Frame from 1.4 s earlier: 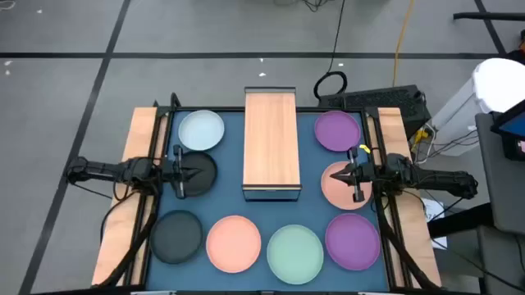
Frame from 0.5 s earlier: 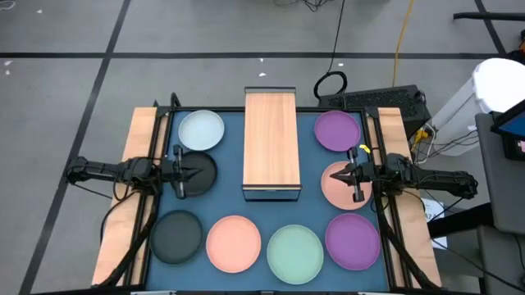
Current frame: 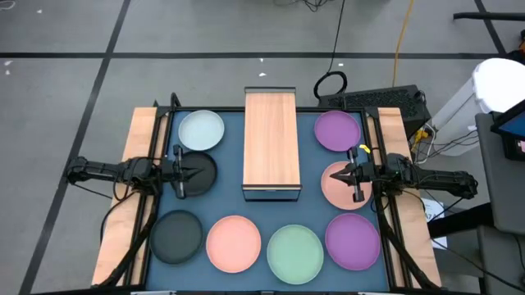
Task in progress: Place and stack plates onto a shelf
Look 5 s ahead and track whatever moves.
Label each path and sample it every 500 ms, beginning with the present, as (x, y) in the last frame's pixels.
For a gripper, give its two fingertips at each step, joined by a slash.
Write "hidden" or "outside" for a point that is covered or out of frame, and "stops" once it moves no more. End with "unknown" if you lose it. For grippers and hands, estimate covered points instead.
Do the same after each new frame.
robot's left gripper: (205, 169)/(205, 170) (205, 169)/(205, 170) (205, 169)/(205, 170) (205, 169)/(205, 170) (205, 169)/(205, 170) (205, 169)/(205, 170) (205, 169)/(205, 170) (205, 169)/(205, 170) (205, 169)/(205, 169) (197, 160)/(197, 160) (190, 141)/(191, 141)
robot's right gripper: (329, 177)/(329, 177) (329, 177)/(329, 177) (329, 177)/(329, 177) (330, 176)/(330, 176) (331, 169)/(331, 169) (332, 158)/(332, 158) (328, 148)/(328, 148) (335, 139)/(335, 139) (332, 132)/(332, 132) (322, 141)/(322, 141) (322, 153)/(322, 153)

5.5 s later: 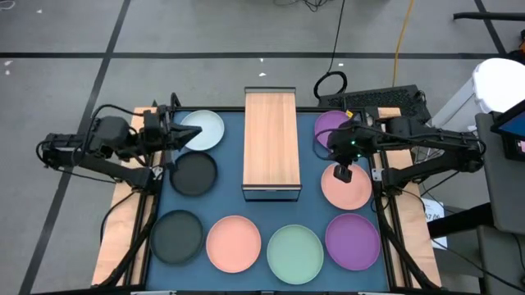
pink plate: (346, 185) (346, 185) (346, 185) (346, 185) (346, 185) (342, 187) (339, 188) (337, 183) (336, 176) (331, 180) (307, 157)
robot's left gripper: (204, 128)/(204, 129) (212, 133)/(212, 134) (219, 134)/(219, 134) (219, 134)/(219, 134) (219, 134)/(219, 134) (218, 129)/(218, 129) (218, 127)/(218, 127) (217, 121)/(217, 121) stops
robot's right gripper: (326, 158)/(326, 158) (334, 162)/(334, 162) (332, 165)/(331, 159) (327, 172)/(324, 167) (330, 173)/(328, 169) (331, 173)/(331, 173) (334, 166)/(334, 166) (342, 160)/(342, 160) (347, 152)/(347, 152) (344, 158)/(344, 158) (342, 156)/(342, 156)

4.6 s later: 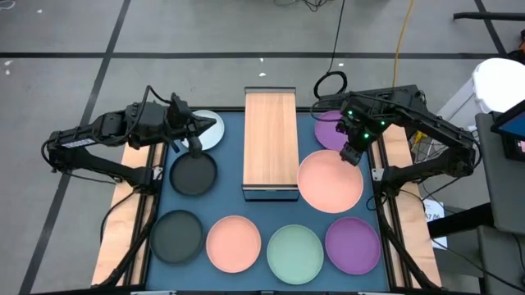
pink plate: (330, 181) (301, 150) (273, 120) (257, 104) (262, 97) (265, 102) (268, 104) (271, 110) (275, 117) stops
robot's right gripper: (343, 159)/(343, 159) (338, 154)/(338, 154) (296, 116)/(296, 116) (279, 104)/(279, 104) (287, 98)/(287, 98) (287, 102)/(287, 102) (292, 104)/(292, 104) (295, 109)/(296, 109) (290, 103)/(294, 104) (300, 100)/(304, 101) (298, 120)/(299, 119)

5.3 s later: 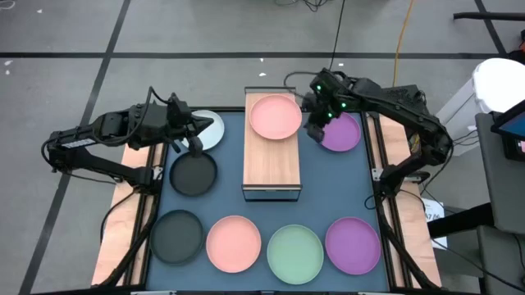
light blue plate: (201, 130) (201, 130) (201, 130) (201, 130) (201, 130) (201, 130) (201, 130) (202, 130) (205, 119) (216, 116) (232, 123)
robot's left gripper: (214, 120)/(214, 120) (208, 113)/(208, 113) (210, 106)/(210, 106) (206, 124)/(207, 125) (206, 130)/(213, 135) (209, 140)/(216, 146) (210, 143)/(217, 148) (216, 146)/(218, 148) (220, 135)/(220, 135) (214, 123)/(215, 124) (225, 129)/(225, 130)
robot's right gripper: (304, 127)/(304, 126) (294, 131)/(294, 131) (291, 129)/(291, 129) (302, 125)/(302, 125) (303, 130)/(303, 130) (301, 133)/(301, 133) (301, 133)/(301, 133) (301, 133)/(301, 133) (302, 132)/(302, 132) (308, 128)/(308, 128) (309, 129)/(309, 129)

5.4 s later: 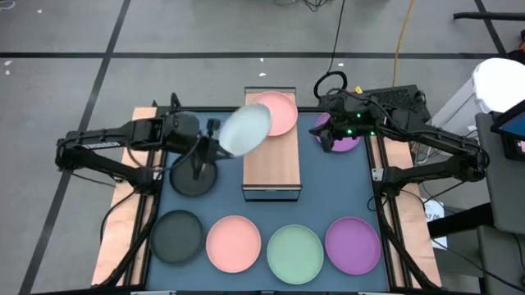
light blue plate: (245, 129) (258, 146) (272, 162) (273, 161) stops
robot's left gripper: (233, 157)/(233, 158) (244, 184)/(243, 184) (252, 184)/(251, 185) (253, 184)/(253, 184) (258, 179)/(257, 180) (258, 178)/(257, 180) (260, 172)/(255, 181) (251, 159)/(249, 170) (237, 143)/(239, 153) (236, 139)/(239, 149) (233, 134)/(237, 143)
robot's right gripper: (310, 130)/(310, 130) (312, 133)/(312, 133) (311, 137)/(311, 137) (311, 140)/(311, 140) (311, 140)/(311, 140) (311, 140)/(311, 140) (326, 130)/(326, 130) (327, 144)/(332, 142) (326, 151)/(335, 147) (324, 151)/(331, 145) (327, 153)/(330, 149)

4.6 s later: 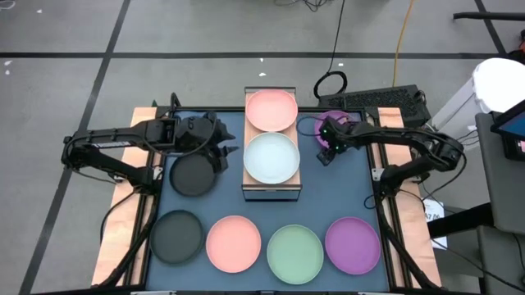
purple plate: (337, 131) (337, 132) (335, 130) (333, 129) (319, 132) (296, 140) (274, 147) (265, 151) (265, 152) (266, 154) (267, 156)
robot's left gripper: (235, 138)/(238, 148) (231, 134)/(235, 143) (228, 133)/(232, 141) (221, 133)/(226, 141) (215, 129)/(220, 137) (210, 141)/(216, 147) (204, 151)/(210, 157) stops
robot's right gripper: (324, 152)/(331, 146) (327, 152)/(330, 150) (331, 148)/(331, 148) (327, 144)/(327, 144) (319, 149)/(319, 149) (292, 160)/(292, 160) (278, 166)/(278, 166) (275, 173)/(275, 173) (280, 173)/(280, 173) (280, 176)/(280, 176) (283, 177)/(281, 173)

